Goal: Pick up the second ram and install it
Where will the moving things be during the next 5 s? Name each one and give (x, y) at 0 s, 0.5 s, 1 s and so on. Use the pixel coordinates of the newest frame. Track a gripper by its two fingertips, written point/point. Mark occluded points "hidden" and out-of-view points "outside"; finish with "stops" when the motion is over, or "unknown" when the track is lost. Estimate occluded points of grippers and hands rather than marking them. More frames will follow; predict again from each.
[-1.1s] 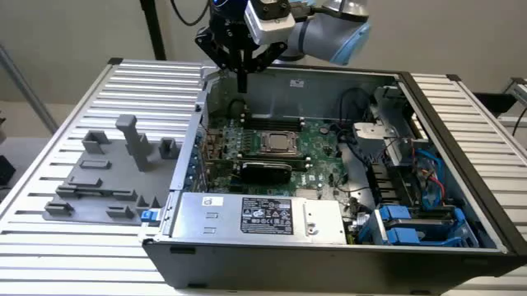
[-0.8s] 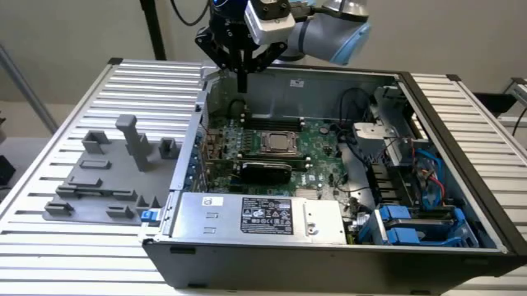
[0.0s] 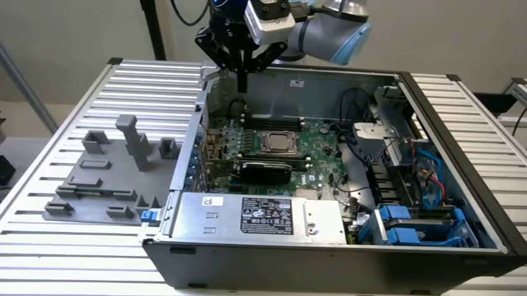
black two-finger gripper: (240, 92)/(245, 92) (229, 93)/(234, 93) (218, 94)/(223, 94) (208, 95)/(213, 95) (196, 96)/(201, 96) (181, 97)/(186, 97) (165, 99)/(170, 98) (150, 100)/(155, 99) (135, 101)/(140, 100) (120, 101)/(125, 100) (105, 102)/(110, 101)

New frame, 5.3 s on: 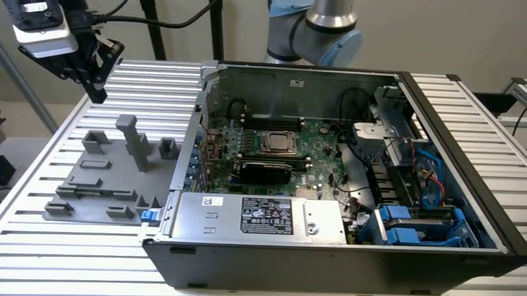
black two-finger gripper: (96, 103)/(101, 102) (84, 105)/(89, 104) (72, 107)/(76, 106) (63, 110)/(68, 109) (61, 112)/(65, 111) stops

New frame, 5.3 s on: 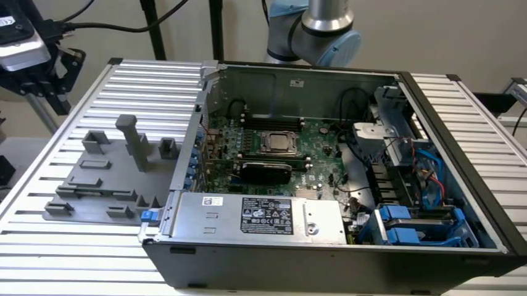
black two-finger gripper: (61, 114)/(66, 113) (61, 115)/(66, 114) (62, 116)/(67, 115) (63, 117)/(67, 116) (64, 118)/(68, 117) (64, 119)/(68, 118) (65, 120)/(69, 119) (66, 122)/(69, 120) stops

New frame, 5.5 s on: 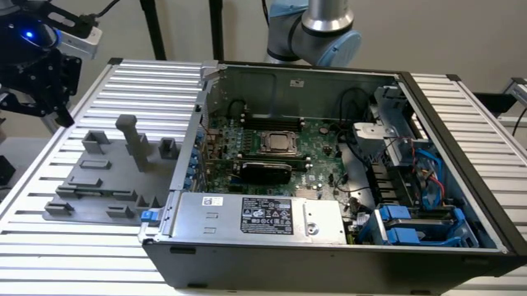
black two-finger gripper: (68, 126)/(71, 123) (68, 126)/(71, 124) (68, 128)/(71, 125) (68, 130)/(70, 128) (67, 135)/(69, 132) (68, 138)/(70, 136) (69, 142)/(72, 139) (70, 145)/(73, 141) (70, 152)/(78, 142) (71, 157)/(81, 144) (73, 161)/(83, 148)

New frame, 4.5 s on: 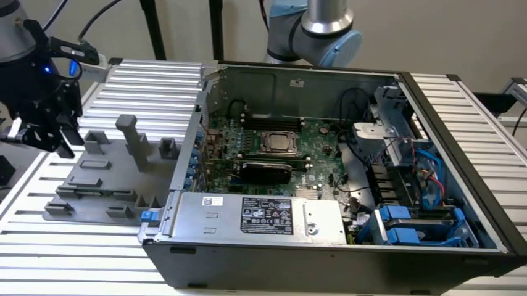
black two-finger gripper: (71, 157)/(81, 144) (73, 161)/(83, 148) (76, 165)/(85, 152) (78, 169)/(87, 156) (81, 173)/(89, 160) (83, 177)/(91, 164) (86, 181)/(94, 168) (88, 184)/(96, 171) (91, 188)/(98, 174) (93, 191)/(100, 177) (95, 194)/(102, 181)

